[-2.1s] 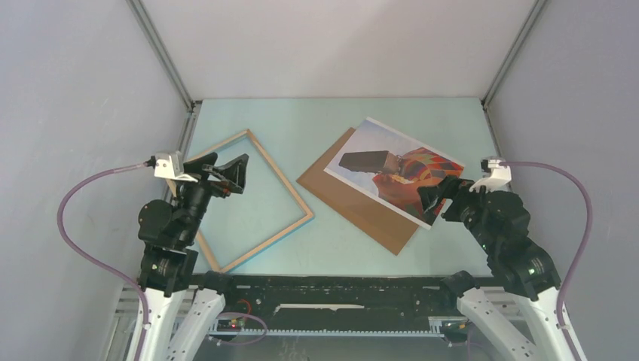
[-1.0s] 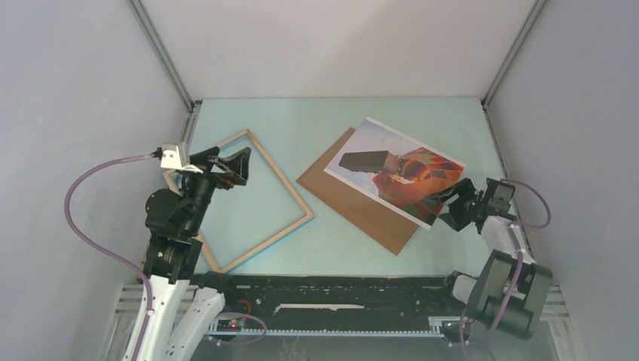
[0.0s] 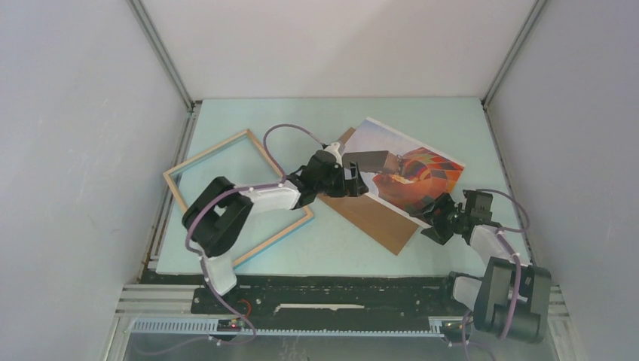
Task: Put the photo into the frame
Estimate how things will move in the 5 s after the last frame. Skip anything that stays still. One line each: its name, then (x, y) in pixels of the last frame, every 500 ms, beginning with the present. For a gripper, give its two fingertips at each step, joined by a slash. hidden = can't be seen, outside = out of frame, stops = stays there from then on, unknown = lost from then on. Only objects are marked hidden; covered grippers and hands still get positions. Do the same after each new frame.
robot's left gripper: (345, 189)/(367, 189) (350, 192)/(371, 189) (348, 191)/(370, 188) (348, 191)/(370, 188) (349, 190)/(371, 188) (340, 181)/(361, 178) (346, 214)/(355, 198) (363, 202)/(363, 185) (366, 190)/(365, 182) (363, 186)/(363, 186) (362, 183)/(363, 180)
robot's right gripper: (412, 214)/(422, 230) (414, 212)/(423, 228) (413, 206)/(420, 220) (409, 197)/(414, 211) (413, 202)/(414, 206) (412, 197)/(412, 197) (416, 190)/(416, 190) (416, 197)/(416, 197) (427, 194)/(427, 194) (422, 201)/(422, 201) (422, 202)/(422, 202)

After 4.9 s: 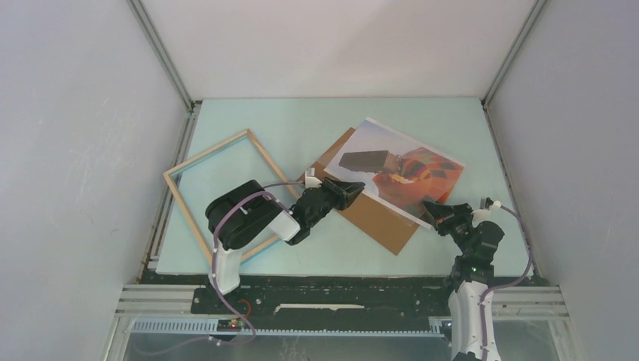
clear plastic sheet: (388, 180) (388, 179) (387, 176) (383, 175) (367, 169) (335, 167) (293, 185) (281, 193) (287, 192) (291, 190) (292, 189)
hot-air balloon photo: (396, 172) (396, 172) (396, 172) (396, 172) (396, 172) (396, 172) (396, 172) (405, 169) (410, 168) stops
brown backing board: (373, 189) (373, 189) (373, 189) (373, 189) (373, 189) (373, 189) (373, 189) (382, 187) (387, 186) stops
robot's left gripper: (362, 184)/(363, 182) (363, 181)/(364, 179) (364, 174)/(364, 174) (360, 173)/(360, 173) (345, 168)/(345, 168) (311, 164)/(311, 164) (255, 169)/(255, 169) (239, 189)/(239, 189) (250, 185)/(250, 185) (255, 183)/(260, 179) (259, 184)/(265, 179)
robot's right gripper: (422, 202)/(422, 202) (421, 202)/(421, 202) (420, 203)/(420, 203) (416, 207)/(416, 208) (409, 219)/(415, 229) (408, 205)/(419, 212) (349, 178)/(362, 178) (305, 173)/(317, 171) (328, 176)/(341, 178) (323, 180)/(334, 182) (321, 179)/(331, 182)

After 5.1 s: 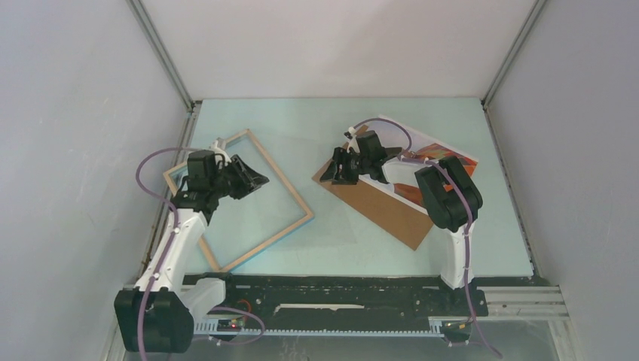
clear plastic sheet: (293, 189) (293, 188) (270, 188) (257, 186) (249, 184) (241, 183) (250, 181) (263, 173) stops
wooden picture frame: (237, 197) (237, 197) (237, 197) (237, 197) (238, 197) (239, 196) (251, 190) (265, 180) stops
robot's left gripper: (261, 183)/(267, 179) (269, 183)/(269, 183) (249, 172)/(249, 172) (218, 175)/(218, 175) (208, 172)/(208, 172) (210, 172)/(210, 172) (225, 160)/(225, 160) (239, 145)/(239, 145) (233, 138)/(233, 138) (236, 150)/(236, 150) (229, 150)/(229, 150)
robot's right gripper: (321, 179)/(331, 182) (321, 179)/(331, 182) (325, 181)/(336, 182) (309, 189)/(321, 187) (299, 196)/(311, 192) (297, 197)/(305, 194) (312, 194)/(312, 194) (327, 191)/(327, 191) (327, 192)/(327, 192) (325, 193)/(327, 192) (323, 194)/(332, 193)

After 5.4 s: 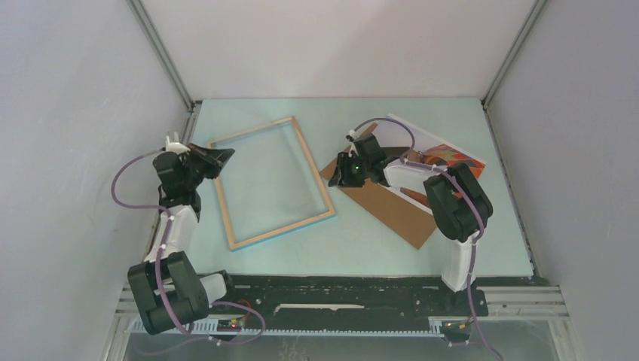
robot's right gripper: (330, 184)/(339, 185) (322, 181)/(330, 182) (315, 182)/(323, 183) stops

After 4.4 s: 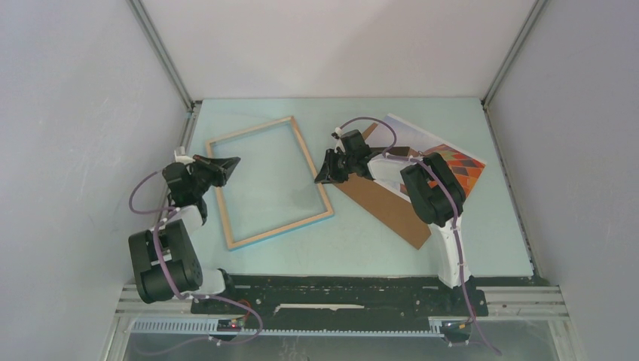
robot's left gripper: (239, 158)/(239, 158) (239, 157)/(239, 157) (241, 154)/(241, 154) (242, 152)/(242, 152) (243, 156)/(243, 156) (242, 157)/(242, 157) (241, 160)/(241, 160) (241, 160)/(241, 160) (242, 164)/(242, 164) (240, 170)/(243, 161) (241, 177)/(245, 171)

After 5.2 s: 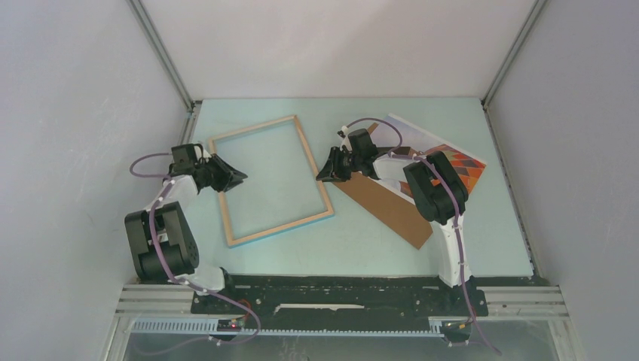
robot's left gripper: (244, 179)/(246, 176) (242, 181)/(245, 176) (235, 178)/(241, 170) (236, 178)/(236, 177) (237, 178)/(237, 178) (241, 175)/(241, 175) (241, 176)/(242, 174) (242, 176)/(242, 176) (243, 171)/(243, 171) (243, 166)/(243, 166) (246, 161)/(246, 161)

